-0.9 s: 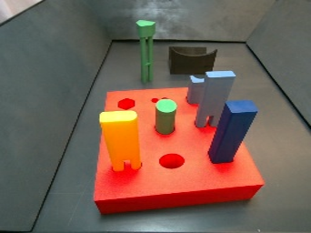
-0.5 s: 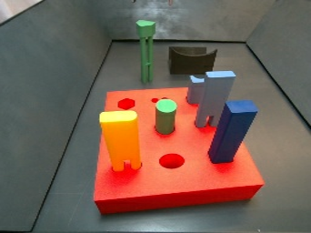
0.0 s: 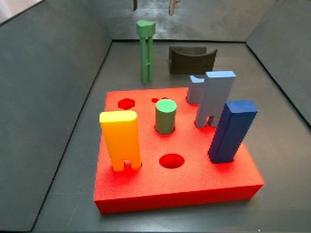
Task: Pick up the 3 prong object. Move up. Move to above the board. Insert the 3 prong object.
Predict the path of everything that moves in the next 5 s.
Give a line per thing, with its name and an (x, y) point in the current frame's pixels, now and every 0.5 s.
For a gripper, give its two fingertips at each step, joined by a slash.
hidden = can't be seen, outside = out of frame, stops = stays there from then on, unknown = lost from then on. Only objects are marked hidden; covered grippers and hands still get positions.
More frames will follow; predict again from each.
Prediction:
green three-prong peg: (146, 50) (146, 50) (146, 49) (146, 49) (145, 49) (146, 42) (146, 31) (163, 5) (160, 1) (156, 0) (159, 4)
gripper: (170, 15)/(138, 12) (166, 24)/(133, 21) (162, 34)/(130, 30) (155, 35)/(136, 32) (153, 34)/(139, 32) (155, 34)/(140, 32) (155, 14)/(140, 12) outside outside outside outside

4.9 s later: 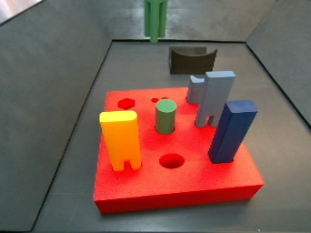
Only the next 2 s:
green three-prong peg: (156, 0) (170, 18) (180, 38) (172, 54) (164, 64)
gripper: outside outside (197, 17)/(173, 16) (186, 36)/(163, 35) (177, 43)/(154, 43)

